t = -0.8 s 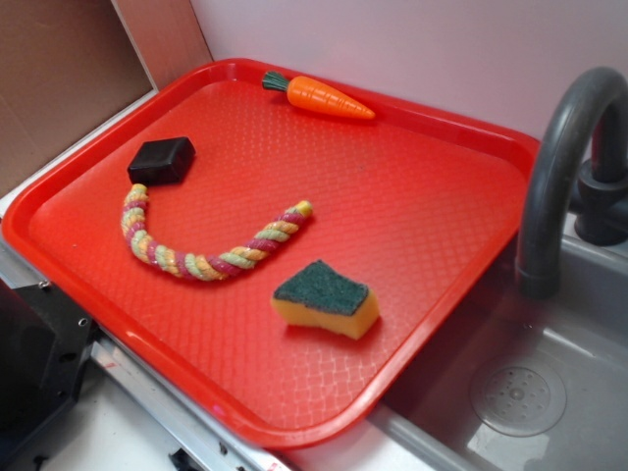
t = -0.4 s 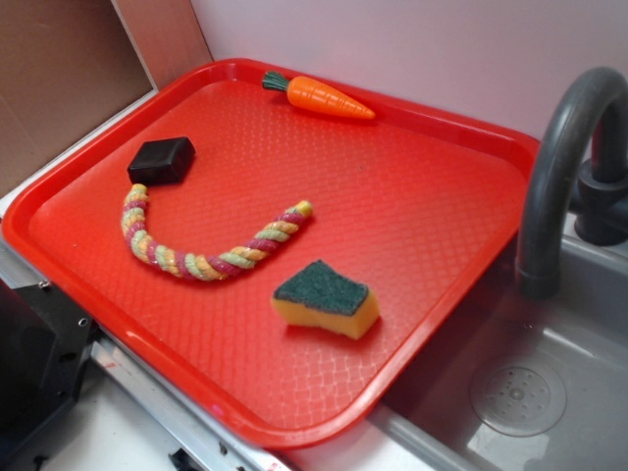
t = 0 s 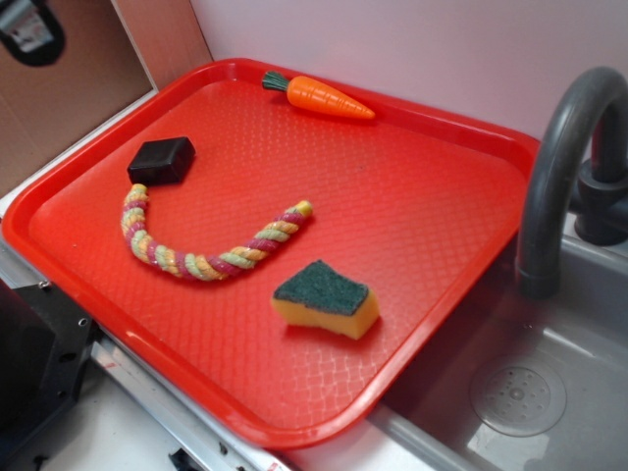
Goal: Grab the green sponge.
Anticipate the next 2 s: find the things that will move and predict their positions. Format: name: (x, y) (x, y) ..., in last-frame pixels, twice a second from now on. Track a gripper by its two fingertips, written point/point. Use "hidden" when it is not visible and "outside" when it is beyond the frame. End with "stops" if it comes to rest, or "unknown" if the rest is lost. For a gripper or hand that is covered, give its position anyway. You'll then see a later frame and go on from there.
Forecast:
robot's right gripper: (52, 19)/(64, 57) (228, 72)/(192, 135) (328, 186)/(274, 257) (348, 280)/(296, 347) (347, 312)/(304, 372)

